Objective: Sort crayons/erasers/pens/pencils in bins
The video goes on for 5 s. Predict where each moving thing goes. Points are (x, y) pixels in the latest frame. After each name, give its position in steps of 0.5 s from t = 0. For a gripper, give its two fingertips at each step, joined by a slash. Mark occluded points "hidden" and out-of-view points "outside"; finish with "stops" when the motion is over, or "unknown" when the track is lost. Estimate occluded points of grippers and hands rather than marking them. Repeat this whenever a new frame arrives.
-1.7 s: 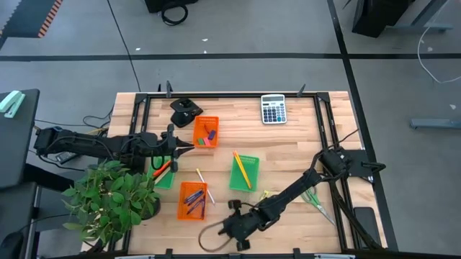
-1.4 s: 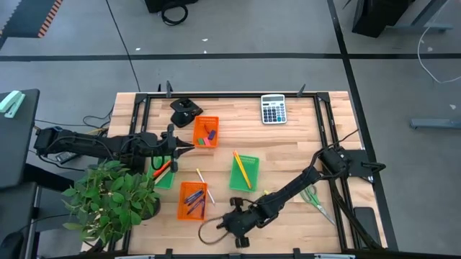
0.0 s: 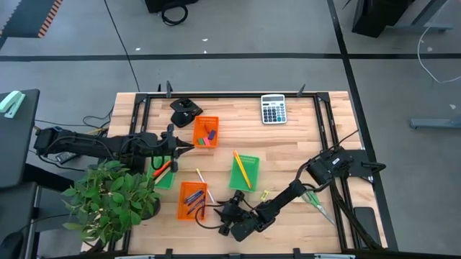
white pencil: (205, 186) (206, 186) (207, 185) (207, 184) (207, 185) (216, 182) (234, 170) (249, 156) (251, 153) (250, 155) (246, 152)
green plastic basket: (244, 173) (244, 169) (245, 166) (246, 165) (246, 164) stops
yellow pencil: (242, 170) (243, 167) (243, 164) (244, 163) (245, 161) (246, 160) stops
yellow pencil: (243, 169) (244, 165) (245, 162) (246, 160) (246, 160) (247, 158) stops
robot's right gripper: (214, 207)/(217, 200) (212, 201)/(215, 195) (210, 196)/(214, 190) (212, 194)/(216, 188) (216, 190)/(216, 189) (223, 190)/(223, 189) (247, 175)/(247, 174) (254, 164)/(256, 162) (257, 160)/(258, 159) (260, 168)/(261, 166) (256, 160)/(257, 159)

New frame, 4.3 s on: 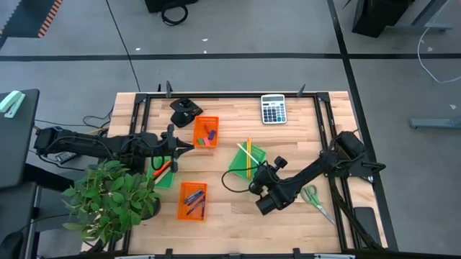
white pencil: (251, 157) (247, 153) (246, 150) (248, 149) (249, 150) (246, 155) (239, 159) (239, 159) (239, 159) hidden (237, 159)
robot's right gripper: (258, 164)/(259, 163) (262, 167)/(263, 165) (250, 160)/(251, 159) (253, 159)/(255, 159) (253, 160)/(254, 159) (252, 164)/(255, 162) (251, 169)/(258, 163) (249, 163)/(255, 158) (242, 164)/(246, 157) (238, 166)/(241, 159) (239, 162)/(241, 158)

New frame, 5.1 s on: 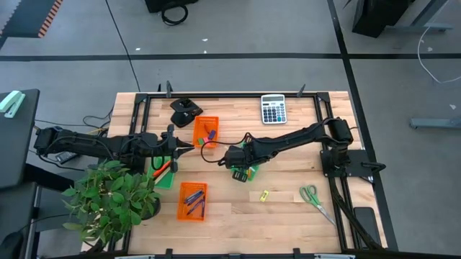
robot's right gripper: (240, 161)/(240, 159) (240, 160)/(241, 159) (239, 162)/(241, 158) (241, 157)/(242, 156) (241, 148)/(243, 147) (246, 152)/(248, 151) (238, 167)/(242, 162) (235, 173)/(238, 168) (237, 178)/(239, 172) (231, 180)/(233, 174) (239, 183)/(241, 177)

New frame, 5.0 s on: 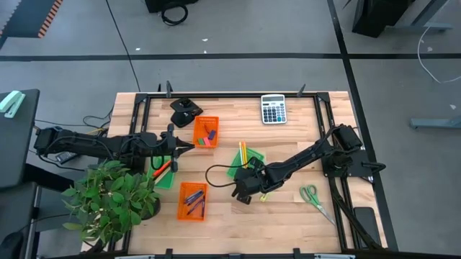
white pencil: (242, 160) (238, 160) (235, 168) stops
yellow pencil: (244, 161) (241, 162) (237, 168) stops
yellow pencil: (246, 160) (242, 160) (238, 168) stops
robot's right gripper: (239, 183)/(241, 177) (241, 183)/(241, 182) (242, 189)/(242, 188) (237, 190)/(237, 186) (251, 203)/(251, 196) (266, 191)/(268, 185) (269, 198)/(271, 192) (266, 198)/(268, 192) (265, 200)/(268, 190) (263, 198)/(267, 187) (261, 194)/(265, 183)

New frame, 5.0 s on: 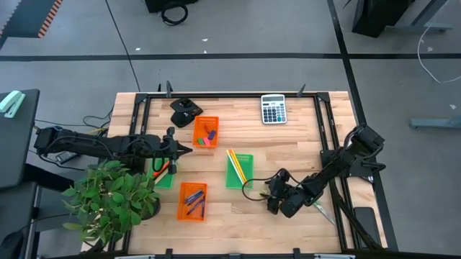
yellow eraser: (264, 196) (265, 198) (266, 204) (266, 205) (264, 209) (260, 214) (246, 208) (227, 197) (217, 192) (207, 176) (206, 143)
robot's left gripper: (192, 150)/(192, 151) (192, 149)/(192, 150) (192, 149)/(192, 150) (192, 149)/(192, 150) (192, 149)/(192, 150) (192, 149)/(192, 150) (192, 149)/(192, 150) (193, 148)/(193, 148) (195, 148)/(195, 149) (195, 148)/(195, 150) (195, 135)/(195, 139)
robot's right gripper: (261, 194)/(265, 183) (262, 201)/(266, 190) (265, 209)/(268, 197) (265, 207)/(267, 199) (264, 206)/(264, 204) (261, 211)/(261, 211) (249, 214)/(249, 214) (225, 197)/(225, 197) (219, 190)/(219, 190) (207, 178)/(207, 178) (206, 140)/(206, 140)

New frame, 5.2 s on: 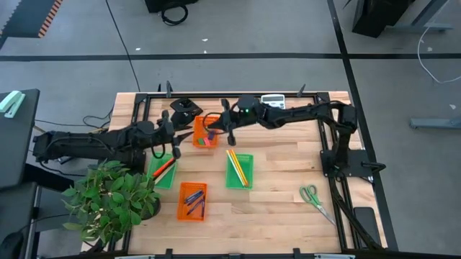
robot's left gripper: (192, 128)/(194, 132) (191, 125)/(192, 130) (190, 130)/(191, 133) (187, 139)/(188, 143) (191, 130)/(192, 134) (190, 130)/(191, 133) (184, 125)/(185, 127) (185, 131)/(185, 132) (182, 136)/(182, 136) (176, 142)/(176, 142) (178, 147)/(178, 147)
robot's right gripper: (207, 128)/(207, 128) (208, 126)/(208, 126) (210, 125)/(210, 125) (212, 125)/(212, 124) (211, 129)/(211, 124) (210, 131)/(211, 124) (216, 133)/(216, 126) (245, 139)/(246, 132) (265, 142)/(266, 136) (274, 144)/(275, 138) (275, 146)/(276, 139)

